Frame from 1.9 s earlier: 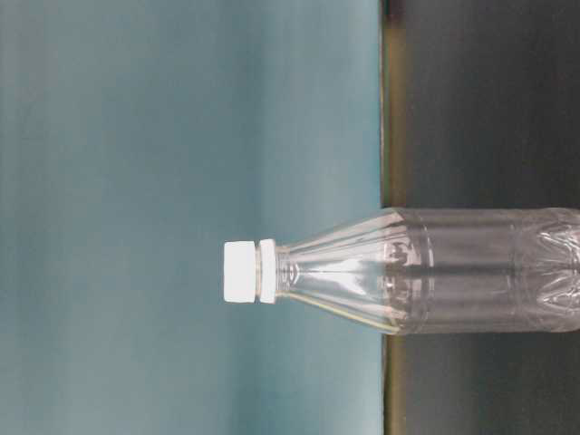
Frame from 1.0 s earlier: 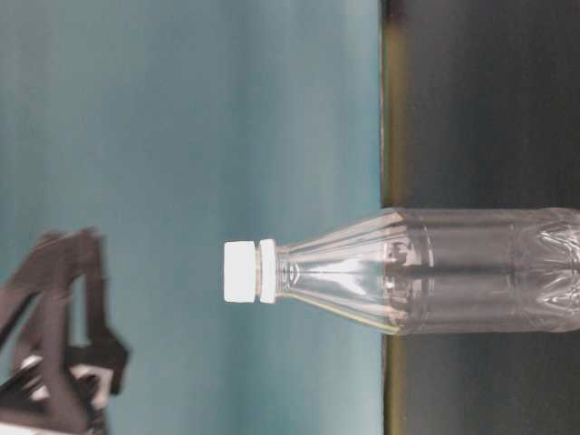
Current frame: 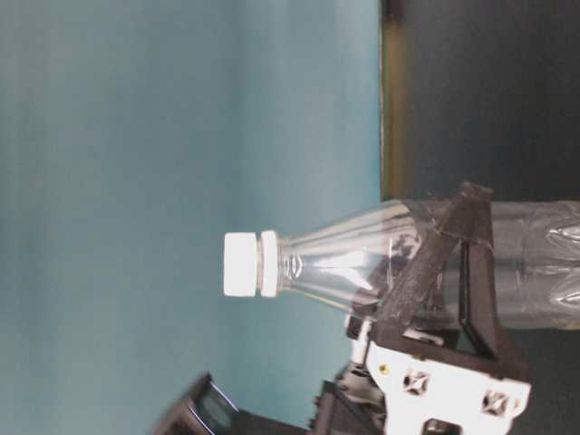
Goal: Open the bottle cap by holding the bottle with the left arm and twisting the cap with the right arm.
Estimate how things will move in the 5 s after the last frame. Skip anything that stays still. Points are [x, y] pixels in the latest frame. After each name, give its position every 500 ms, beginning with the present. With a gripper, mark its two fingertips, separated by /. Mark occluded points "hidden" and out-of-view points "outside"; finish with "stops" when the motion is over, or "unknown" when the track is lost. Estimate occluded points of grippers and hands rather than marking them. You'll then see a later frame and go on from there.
left gripper: outside outside outside outside [163, 152]/[95, 223] [216, 216]/[175, 305] [245, 223]/[225, 293] [244, 235]/[231, 279] [237, 261]/[231, 252] [231, 273]/[231, 243] [219, 269]/[216, 263]
right gripper: [477, 186]/[435, 196] [495, 187]/[451, 194] [531, 196]/[484, 215] [555, 200]/[506, 230] [556, 198]/[507, 228] [557, 198]/[507, 228] [557, 197]/[507, 228] [558, 197]/[508, 227] [558, 196]/[508, 227] [556, 196]/[507, 228] [552, 198]/[505, 233]

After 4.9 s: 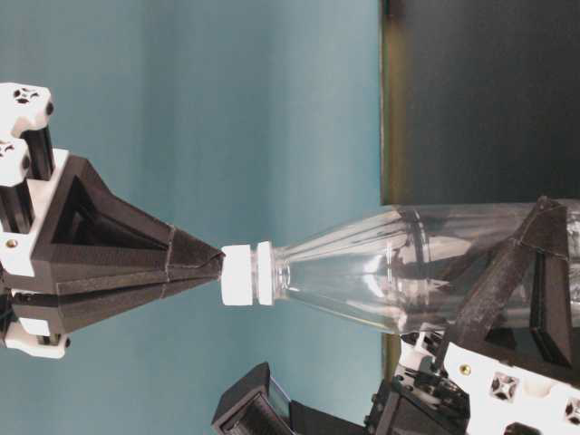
white bottle cap: [237, 275] [238, 269] [239, 266] [239, 266] [239, 265] [239, 265] [238, 264] [237, 262] [237, 260] stops
left gripper: [226, 270]/[224, 261] [195, 266]/[189, 270] [175, 244]/[163, 287] [207, 220]/[197, 312] [260, 223]/[256, 306] [258, 244]/[259, 288] [255, 264]/[261, 271] [253, 280]/[264, 256] [252, 284]/[264, 249] [251, 287]/[264, 241] [254, 292]/[270, 231]

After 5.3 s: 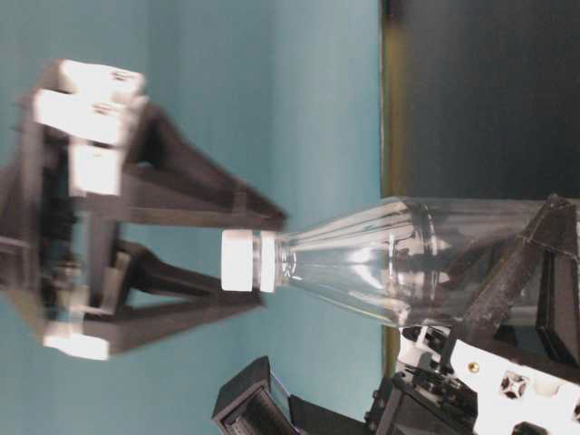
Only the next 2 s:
white bottle cap: [237, 260] [237, 262] [237, 262] [238, 266] [239, 272]
left gripper: [263, 297]/[285, 220] [233, 301]/[260, 239] [126, 242]/[125, 211] [32, 144]/[65, 153] [53, 100]/[63, 95]
right gripper: [561, 197]/[511, 227] [563, 197]/[512, 228] [565, 198]/[513, 228] [572, 205]/[523, 230] [578, 216]/[535, 232]

